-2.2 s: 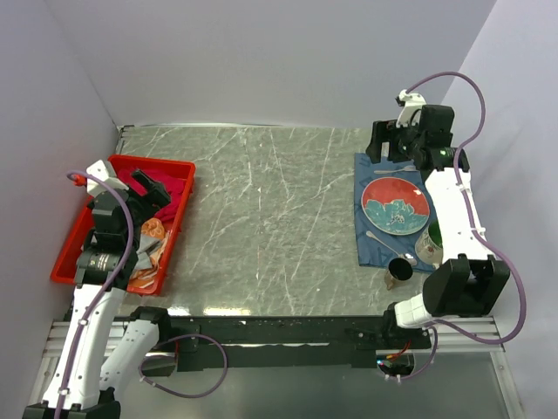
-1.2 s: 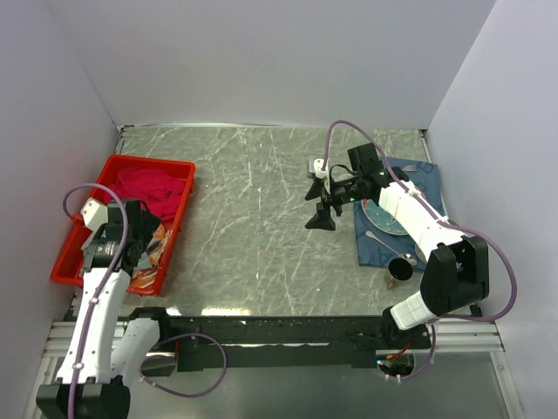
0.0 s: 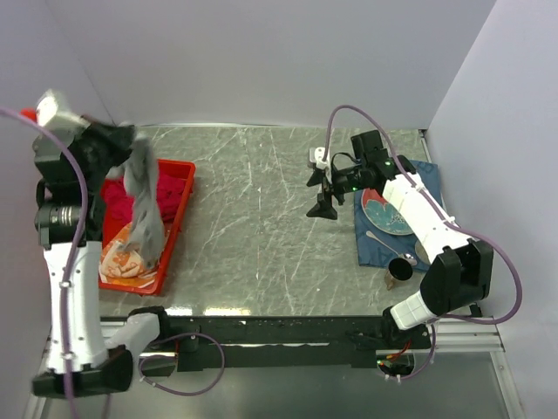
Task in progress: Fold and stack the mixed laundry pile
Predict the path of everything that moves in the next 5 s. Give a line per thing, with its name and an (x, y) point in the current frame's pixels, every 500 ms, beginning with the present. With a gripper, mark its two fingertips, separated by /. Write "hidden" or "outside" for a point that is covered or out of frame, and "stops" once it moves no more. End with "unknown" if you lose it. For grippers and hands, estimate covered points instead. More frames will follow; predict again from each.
grey tank top: (143, 200) (279, 145) (298, 184) (287, 216) (280, 235) (282, 230) stops
robot's left gripper: (133, 127)/(133, 127) (270, 100)/(270, 100) (289, 118)/(289, 118) (264, 185)/(264, 185) (218, 209)/(238, 203) (223, 201)/(245, 196) (271, 237)/(285, 236) (271, 250)/(279, 250) (269, 249)/(269, 249) (258, 242)/(258, 242) (255, 248)/(255, 248)
robot's right gripper: (307, 214)/(307, 186) (316, 197)/(320, 168) (320, 188)/(321, 188) (328, 212)/(328, 212) (304, 177)/(314, 161) (325, 200)/(334, 183) (327, 203)/(334, 194) (327, 206)/(334, 198) (331, 208)/(337, 197) (330, 210)/(335, 200) (332, 201)/(332, 201)

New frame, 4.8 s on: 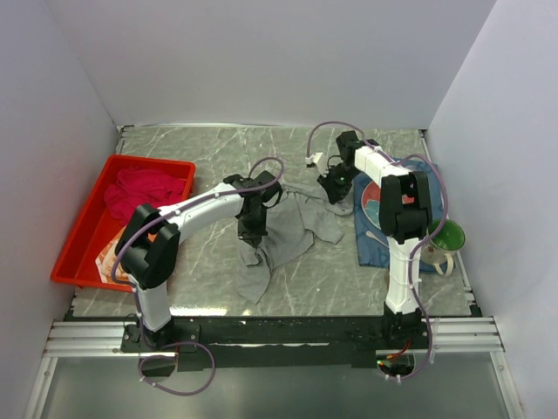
grey tank top: (282, 230) (282, 230) (282, 230) (282, 230) (277, 224) (268, 211) (266, 193) (270, 197) (273, 201) stops
robot's left gripper: (256, 246)/(256, 246) (255, 248)/(262, 247) (259, 248)/(265, 247) (263, 248)/(263, 248) (217, 213)/(217, 213) (166, 185)/(166, 185) (138, 168)/(138, 168) (181, 141)/(181, 141) (198, 143)/(216, 138) (258, 230)/(273, 239) (261, 248)/(266, 252)
robot's right gripper: (331, 203)/(332, 201) (332, 202)/(332, 202) (331, 202)/(331, 202) (331, 203)/(331, 203) (332, 166)/(332, 166) (353, 133)/(353, 133) (389, 130)/(389, 130) (365, 122)/(365, 122) (336, 159)/(353, 142) (341, 194)/(344, 174) (338, 213)/(341, 197)

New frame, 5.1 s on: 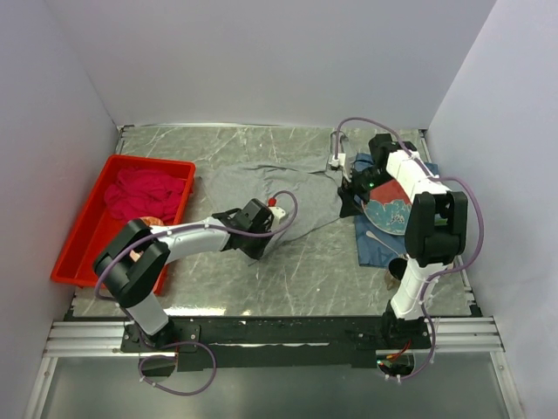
grey tank top: (273, 201) (273, 201) (273, 201) (272, 207) (270, 219) (266, 224) (266, 230) (262, 238) (259, 244) stops
robot's left gripper: (261, 253)/(262, 254) (244, 269)/(245, 269) (253, 251)/(267, 257) (245, 270)/(245, 270) (232, 291)/(232, 291) (231, 292)/(231, 292) (217, 294)/(217, 294) (220, 302)/(221, 302) (208, 261)/(232, 262) (185, 224)/(212, 223) (181, 206)/(207, 206)
robot's right gripper: (340, 216)/(343, 200) (346, 221)/(345, 203) (342, 225)/(341, 206) (344, 227)/(343, 209) (341, 231)/(339, 213) (334, 219)/(334, 213) (355, 180)/(355, 180) (353, 206)/(353, 194) (308, 209)/(305, 197) (307, 206)/(306, 201) (315, 181)/(315, 181)

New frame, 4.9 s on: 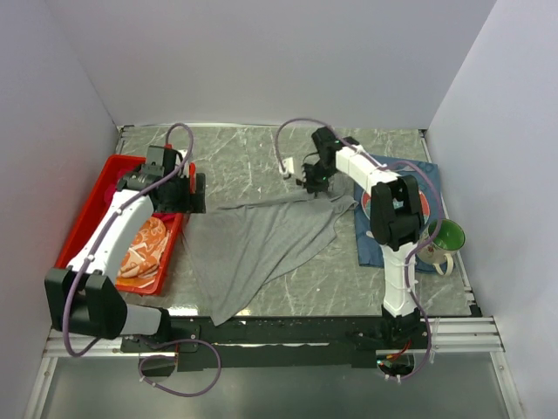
grey tank top: (259, 244) (267, 235) (270, 230) (270, 230) (269, 230) (265, 226) (261, 223) (259, 222) (261, 231) (263, 237) (263, 237)
robot's left gripper: (177, 211)/(205, 211) (202, 192)/(221, 194) (208, 195)/(219, 197) (210, 200)/(212, 201) (204, 204)/(204, 204) (190, 209)/(190, 209) (176, 202)/(176, 202) (170, 202)/(170, 202) (178, 213)/(178, 213) (181, 229)/(181, 229) (187, 234)/(187, 234)
robot's right gripper: (309, 193)/(309, 193) (331, 169)/(331, 169) (330, 169)/(330, 169) (328, 169)/(328, 169) (322, 162)/(322, 162) (314, 158)/(314, 158) (303, 154)/(303, 154) (297, 152)/(297, 152) (307, 168)/(307, 168) (310, 179)/(310, 179) (315, 186)/(315, 186)

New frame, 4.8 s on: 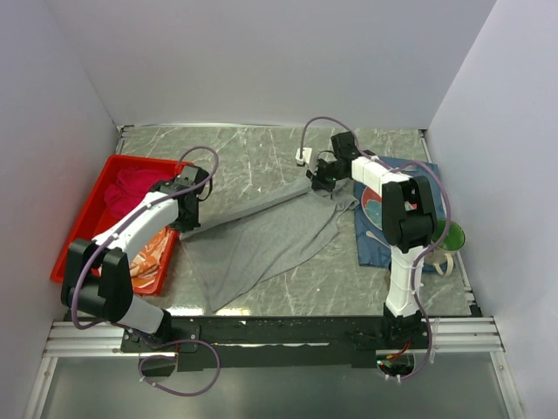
grey tank top: (263, 237) (263, 237) (264, 235) (265, 228) (263, 221) (264, 216) (265, 216) (265, 216) (266, 216) stops
robot's left gripper: (184, 230)/(184, 230) (189, 242)/(199, 242) (218, 223)/(220, 222) (216, 236)/(216, 236) (213, 212)/(223, 211) (234, 245)/(252, 249) (229, 284)/(245, 288) (229, 291)/(230, 291) (225, 291)/(225, 291) (225, 290)/(229, 291) (229, 291)/(236, 293)
robot's right gripper: (313, 187)/(313, 187) (319, 197)/(320, 193) (315, 172)/(315, 172) (304, 185)/(304, 185) (293, 168)/(298, 158) (343, 206)/(339, 187) (332, 212)/(329, 196) (335, 213)/(333, 200) (338, 211)/(338, 211) (351, 214)/(351, 214) (350, 215)/(350, 215)

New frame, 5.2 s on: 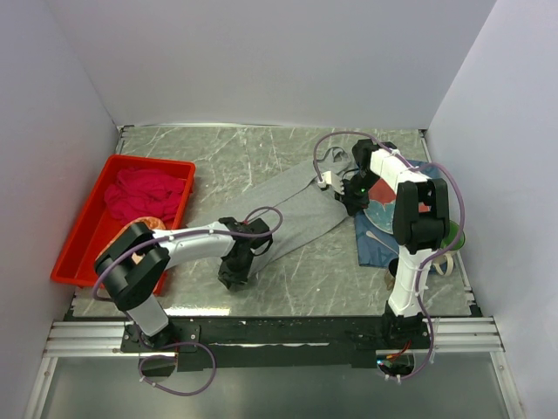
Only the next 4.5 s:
grey tank top: (270, 216) (270, 215) (268, 213) (268, 208) stops
robot's left gripper: (229, 287)/(236, 289) (231, 287)/(231, 287) (231, 280)/(231, 280) (217, 263)/(217, 263) (212, 256)/(212, 256) (203, 250)/(213, 249) (227, 240)/(239, 239) (229, 251)/(238, 251) (230, 252)/(239, 251) (223, 243)/(238, 242)
robot's right gripper: (350, 215)/(350, 215) (350, 216)/(350, 216) (349, 209)/(349, 209) (337, 195)/(337, 195) (326, 186)/(326, 186) (321, 174)/(326, 165) (352, 195)/(355, 184) (354, 184)/(354, 184) (350, 142)/(350, 142) (345, 173)/(351, 152)

